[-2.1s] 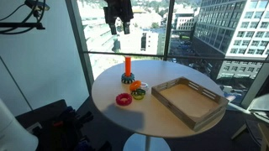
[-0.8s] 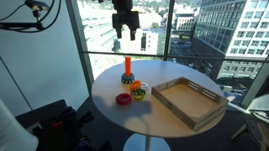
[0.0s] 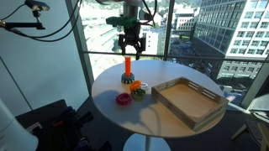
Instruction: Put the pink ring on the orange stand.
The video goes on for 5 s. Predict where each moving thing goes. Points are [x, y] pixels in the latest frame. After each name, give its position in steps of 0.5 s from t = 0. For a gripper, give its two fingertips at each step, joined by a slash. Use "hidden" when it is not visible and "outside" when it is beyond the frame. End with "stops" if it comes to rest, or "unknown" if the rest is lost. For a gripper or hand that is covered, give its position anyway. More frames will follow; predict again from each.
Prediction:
gripper: [137, 60]/[124, 56] [137, 61]/[124, 57] [134, 74]/[121, 68] [132, 87]/[120, 80] [130, 96]/[118, 89] [129, 97]/[118, 89] [132, 98]/[121, 91] [133, 102]/[122, 94] [134, 105]/[123, 97] [135, 105]/[126, 99] [132, 103]/[129, 101]

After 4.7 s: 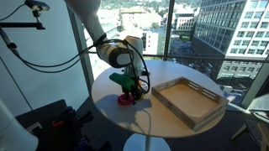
pink ring: [125, 100] [126, 97] [125, 91] [127, 80] [128, 68] [129, 56] [130, 53] [130, 53] [129, 53] stops
gripper: [134, 104]/[127, 100] [132, 102]/[129, 100] [132, 96]/[128, 94] [133, 85]/[130, 83] [135, 72]/[132, 70] [136, 59]/[132, 57] [138, 56]/[134, 55] [138, 56]/[134, 55] [137, 56]/[133, 55] [135, 54]/[131, 53] [134, 56]/[130, 55]

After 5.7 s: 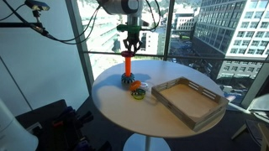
pink ring: [127, 54] [127, 55] [128, 56] [128, 56] [128, 61] [129, 73] stops
gripper: [134, 56]/[130, 56] [133, 57]/[129, 56] [135, 58]/[132, 57] [136, 58]/[132, 57] [138, 57]/[129, 56] [139, 58]/[128, 56] [138, 57]/[126, 55] [135, 52]/[123, 51] [129, 49]/[118, 47] [117, 43]/[108, 42] [111, 37]/[102, 36]

